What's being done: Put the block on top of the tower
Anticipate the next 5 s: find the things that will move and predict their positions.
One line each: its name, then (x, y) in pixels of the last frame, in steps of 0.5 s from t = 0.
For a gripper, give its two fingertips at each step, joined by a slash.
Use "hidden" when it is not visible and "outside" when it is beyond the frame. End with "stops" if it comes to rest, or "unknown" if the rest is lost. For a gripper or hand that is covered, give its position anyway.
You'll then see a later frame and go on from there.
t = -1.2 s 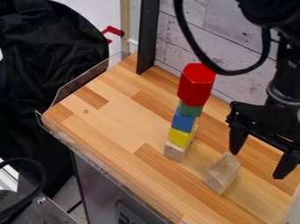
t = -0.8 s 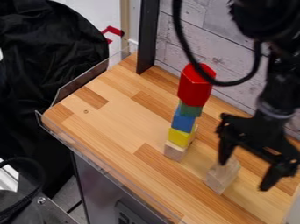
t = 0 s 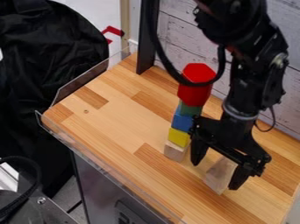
notched wooden block: (223, 173) (223, 173) (225, 175) (236, 162) (249, 136) (242, 92) (234, 75) (225, 60) (214, 52) (208, 52) (202, 58)
black robot gripper: (195, 165)/(232, 189) (199, 175)/(235, 198) (205, 183)/(238, 203) (215, 171)/(246, 188) (227, 148)/(261, 163) (219, 106)/(257, 117) (211, 90)/(247, 100) (203, 76)/(237, 85) (193, 69)/(227, 78) (186, 67)/(221, 76) (181, 73)/(215, 82)

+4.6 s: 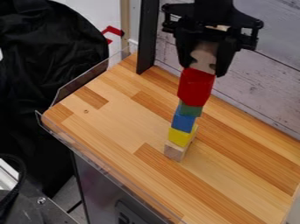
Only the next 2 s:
notched wooden block: (206, 51) (201, 60) (199, 63) stops
black robot gripper: (185, 67)/(219, 76) (180, 75)/(214, 84) (175, 77)/(217, 88) (172, 63)/(223, 72) (172, 37)/(227, 46)

